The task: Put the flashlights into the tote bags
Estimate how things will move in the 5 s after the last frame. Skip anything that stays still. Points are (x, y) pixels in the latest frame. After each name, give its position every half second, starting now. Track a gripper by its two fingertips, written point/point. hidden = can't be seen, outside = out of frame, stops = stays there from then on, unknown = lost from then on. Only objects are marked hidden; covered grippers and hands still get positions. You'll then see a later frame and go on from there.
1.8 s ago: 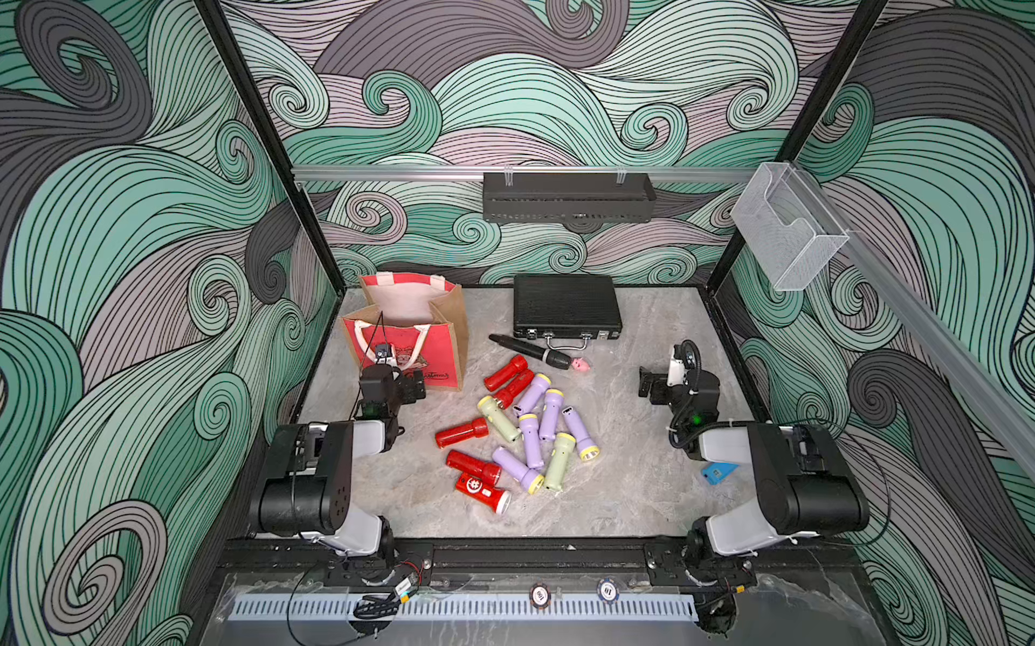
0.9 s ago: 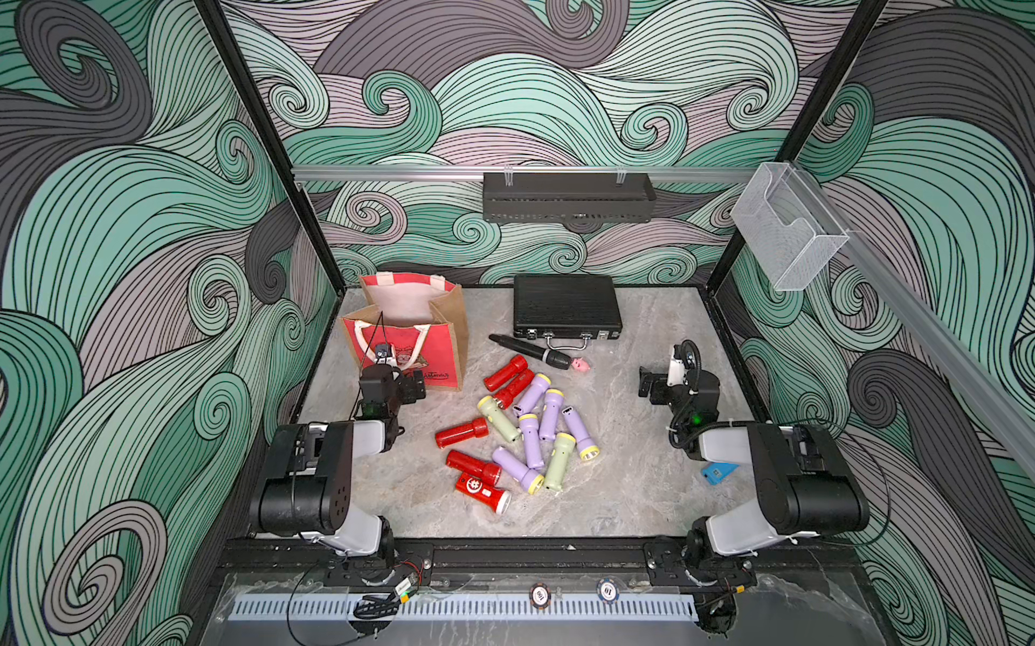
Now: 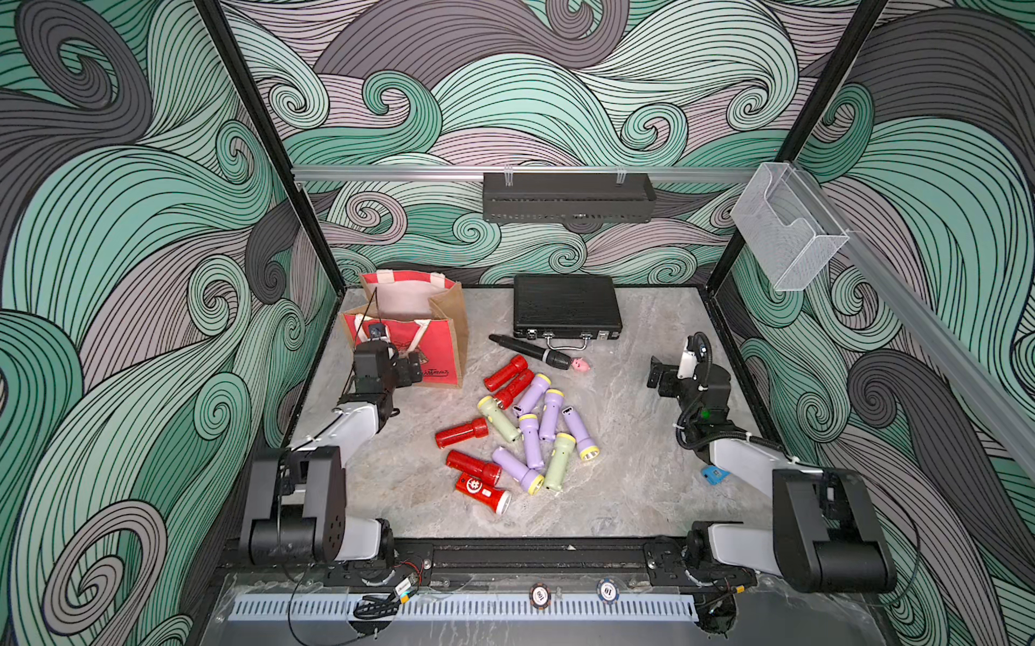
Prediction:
slim red flashlight: (461, 431) (461, 431) (461, 431) (461, 431) (461, 431) (460, 431) (461, 431) (465, 429) (467, 403) (453, 331) (413, 287)
robot's left gripper: (374, 364)/(412, 357) (365, 379)/(405, 361) (404, 419)/(443, 403) (451, 440)/(485, 437) (450, 434)/(484, 438) (449, 426)/(482, 435) (449, 428)/(478, 436) (460, 433)/(474, 437) (463, 406)/(477, 410) (445, 321)/(461, 321) (394, 275)/(410, 273)
robot's right gripper: (652, 359)/(693, 362) (634, 355)/(674, 355) (601, 383)/(638, 376) (565, 408)/(597, 394) (553, 423)/(579, 402) (553, 420)/(580, 398) (556, 414)/(584, 392) (563, 405)/(593, 383) (565, 403)/(595, 381) stops

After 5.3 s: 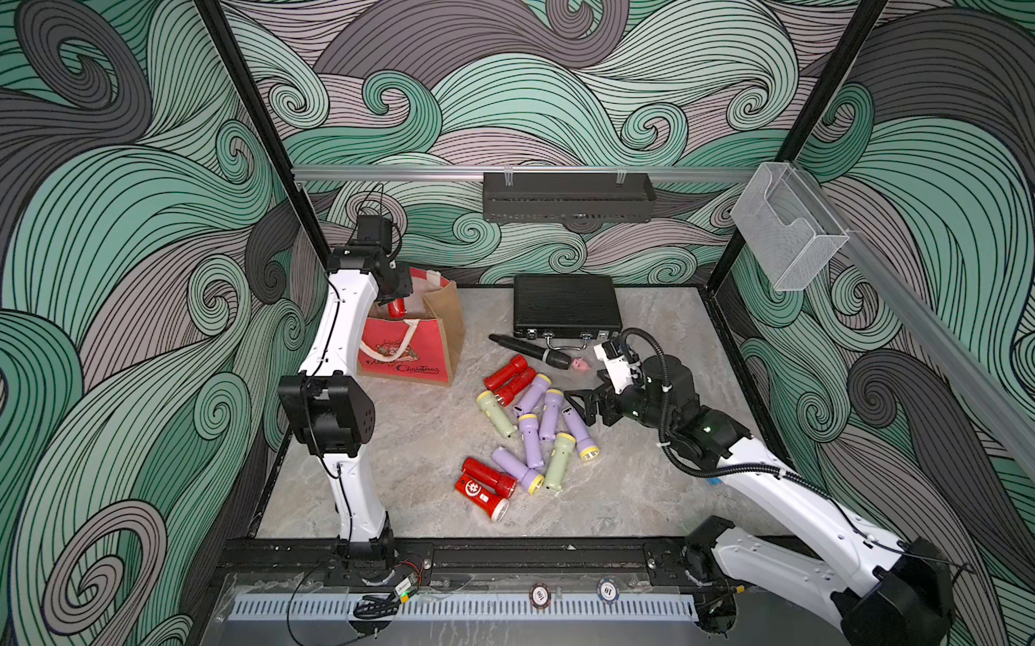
red and burlap tote bag: (403, 328) (403, 328) (403, 326) (403, 325) (406, 327) (414, 330) (431, 341) stops
purple flashlight: (581, 433) (581, 433) (581, 433) (581, 433) (581, 433) (581, 433) (581, 433) (581, 433) (581, 433) (588, 433) (589, 404)
robot's left gripper: (388, 291)/(403, 288) (396, 320)/(410, 319) (396, 331)/(409, 330) (400, 349)/(413, 347) (394, 336)/(419, 331) (425, 350)/(449, 346) (445, 348)/(472, 346) (451, 338)/(488, 341) (496, 369)/(522, 370) (506, 364)/(530, 364) (509, 365)/(530, 365)
robot's right gripper: (566, 394)/(597, 375) (569, 391)/(601, 370) (573, 389)/(605, 367) (572, 388)/(604, 366) (567, 382)/(599, 363) (580, 374)/(615, 360) (576, 401)/(611, 394) (571, 426)/(604, 422) (568, 429)/(594, 425) (576, 428)/(592, 425) (583, 410)/(596, 409)

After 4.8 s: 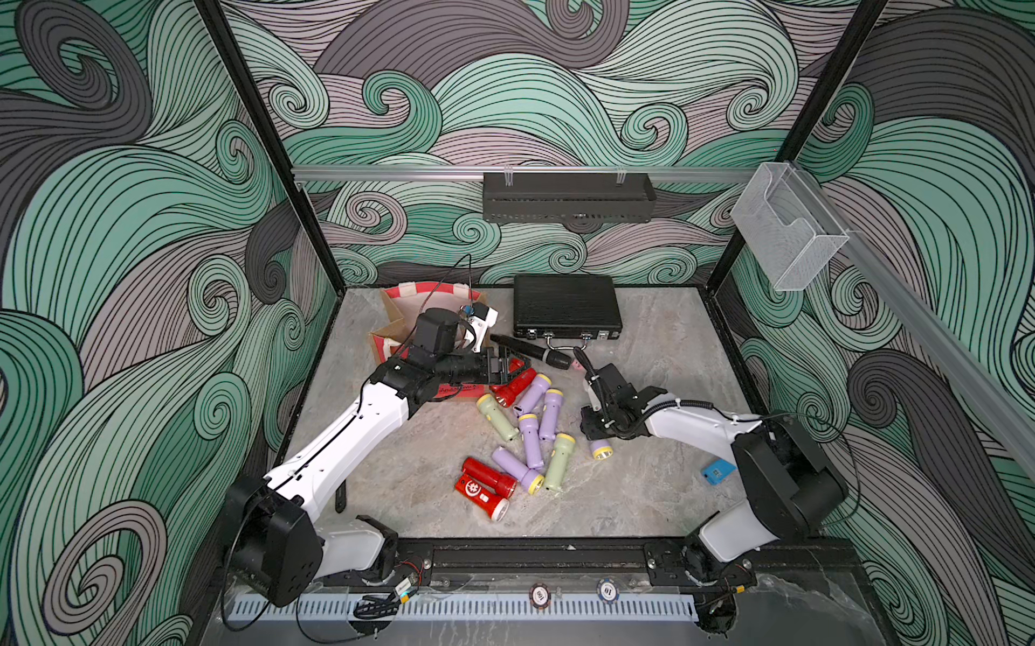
purple flashlight: (595, 433) (581, 360) (563, 338) (562, 335) (561, 333) (548, 334) hidden hidden hidden hidden hidden
robot's left gripper: (507, 364)/(530, 364) (520, 361)/(536, 361) (534, 339)/(550, 345) (562, 347)/(570, 354) (567, 351)/(572, 356) (537, 347)/(549, 352) (442, 305)/(463, 306) (423, 319)/(442, 320) (428, 350)/(445, 351) (428, 361)/(446, 362) (423, 353)/(444, 353)
robot's right gripper: (583, 428)/(597, 426) (568, 353)/(577, 350) (554, 328)/(557, 325) (552, 324)/(553, 321) (551, 324)/(553, 320) (553, 338)/(568, 325) (558, 355)/(588, 344) (566, 366)/(597, 351) (566, 367)/(599, 353) stops

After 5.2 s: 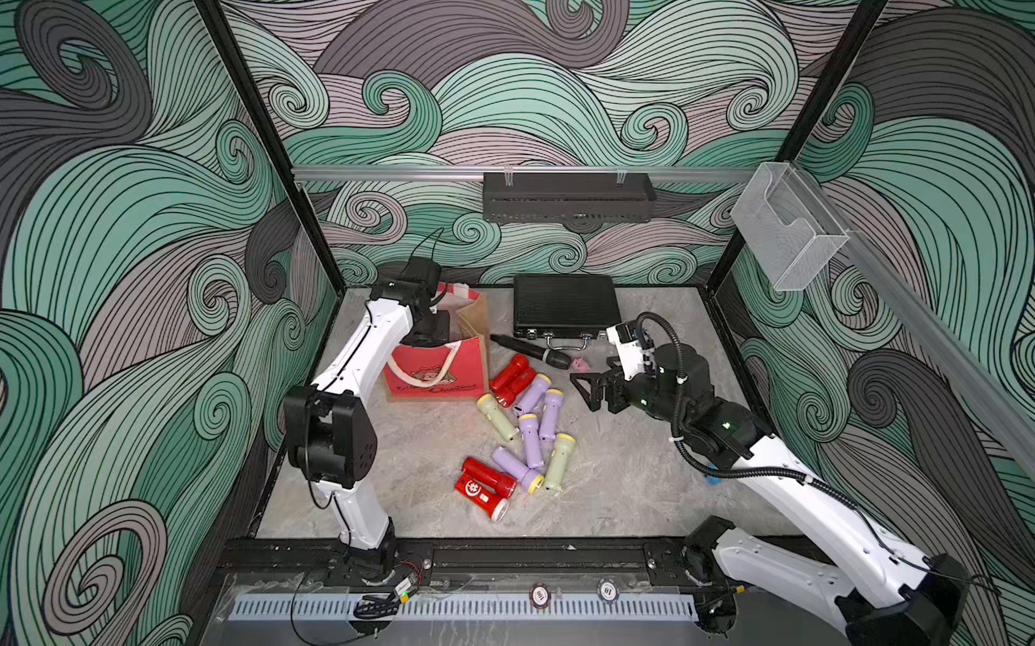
red flashlight with white rim: (482, 496) (482, 496) (482, 496) (482, 496) hidden (483, 494) (510, 437) (544, 360) (552, 342) stops
plain red flashlight: (490, 476) (490, 476) (490, 476) (490, 476) hidden (499, 477) stops
purple flashlight: (517, 468) (517, 468) (517, 468) (517, 468) (517, 468) hidden hidden (535, 455) stops
robot's left gripper: (420, 338)/(443, 338) (420, 337)/(456, 333) (412, 322)/(449, 312) (401, 321)/(441, 312) (396, 320)/(437, 311) (396, 317)/(436, 308) (401, 309)/(440, 300) (450, 302)/(473, 301) (528, 320)/(547, 335) (559, 325)/(571, 336) (561, 325)/(570, 334)
robot's right gripper: (571, 377)/(605, 362) (511, 457)/(535, 426) (460, 511)/(480, 470) (475, 516)/(491, 478) (479, 518)/(492, 487) (489, 506)/(498, 487) (499, 484)/(507, 469) (530, 367)/(540, 356) (537, 348)/(547, 336) stops

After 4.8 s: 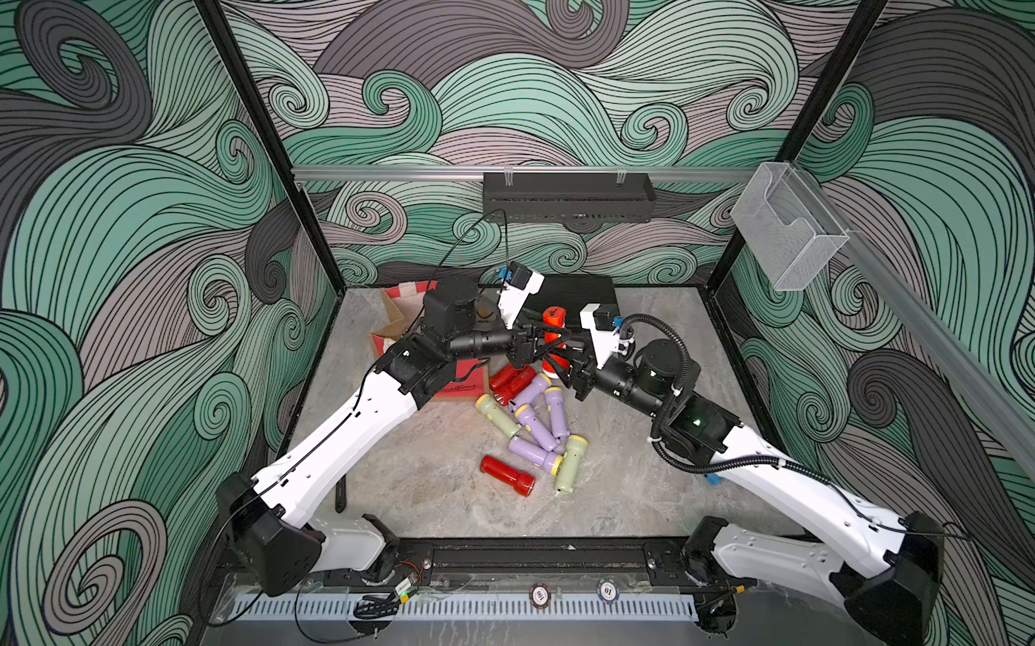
red flashlight with white rim: (553, 342) (551, 341) (548, 341) (536, 328) (523, 316) (460, 287) (429, 306) hidden hidden hidden hidden
robot's left gripper: (561, 326)/(569, 334) (559, 324)/(569, 331) (551, 325)/(562, 331) (549, 323)/(560, 328) (533, 307)/(545, 311) (444, 268)/(459, 268) (424, 299)/(438, 299) (429, 335)/(441, 335) (431, 347)/(443, 346) (423, 329)/(442, 327) (419, 337)/(450, 334)
robot's right gripper: (540, 349)/(551, 338) (539, 346)/(551, 336) (534, 347)/(547, 337) (533, 346)/(546, 335) (519, 360)/(550, 331) (529, 370)/(562, 341) (539, 375)/(573, 346) (543, 376)/(576, 348) (544, 375)/(578, 347) (541, 388)/(574, 362) (516, 466)/(540, 432)

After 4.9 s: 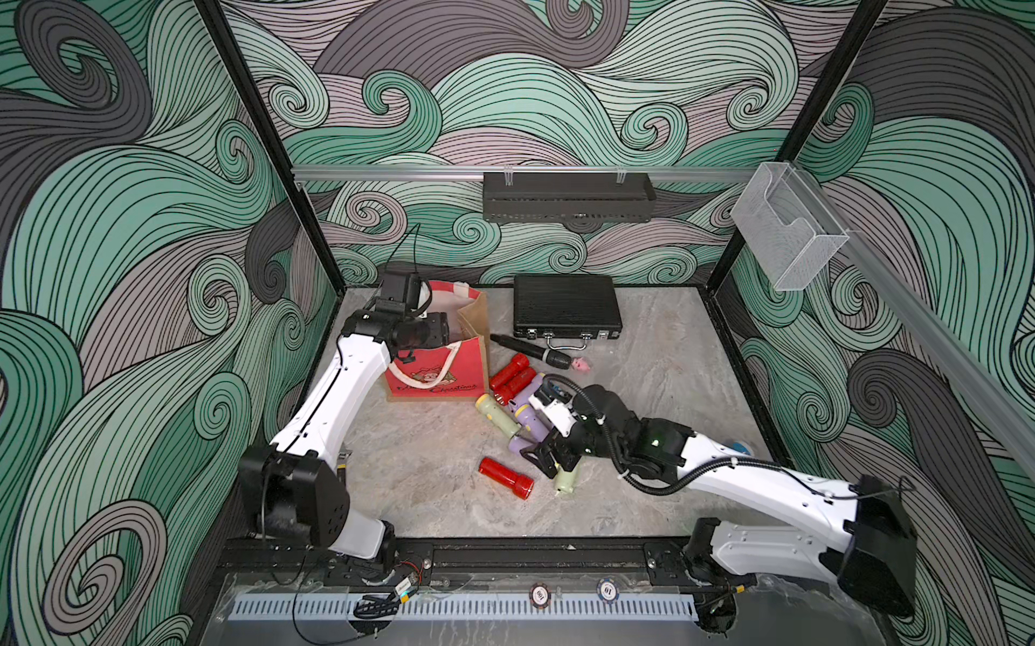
plain red flashlight: (506, 478) (506, 478) (506, 479) (511, 479) (523, 430) (538, 349) (540, 330) (538, 328) (527, 320) (482, 295) (426, 295)
robot's left gripper: (419, 334)/(447, 330) (421, 329)/(459, 327) (406, 322)/(448, 320) (407, 323)/(449, 321) (415, 319)/(455, 318) (474, 304)/(496, 310) (524, 320)/(540, 331) (540, 319)/(550, 326) (542, 317)/(550, 322) (477, 282)/(492, 283) (416, 292)/(432, 292)
robot's right gripper: (523, 452)/(549, 419) (499, 489)/(519, 455) (507, 497)/(524, 468) (520, 495)/(529, 476) (521, 462)/(533, 446) (530, 366)/(542, 354) (523, 351)/(533, 340) (523, 352)/(533, 341) (523, 351)/(533, 341) (522, 360)/(549, 338) (525, 371)/(554, 350)

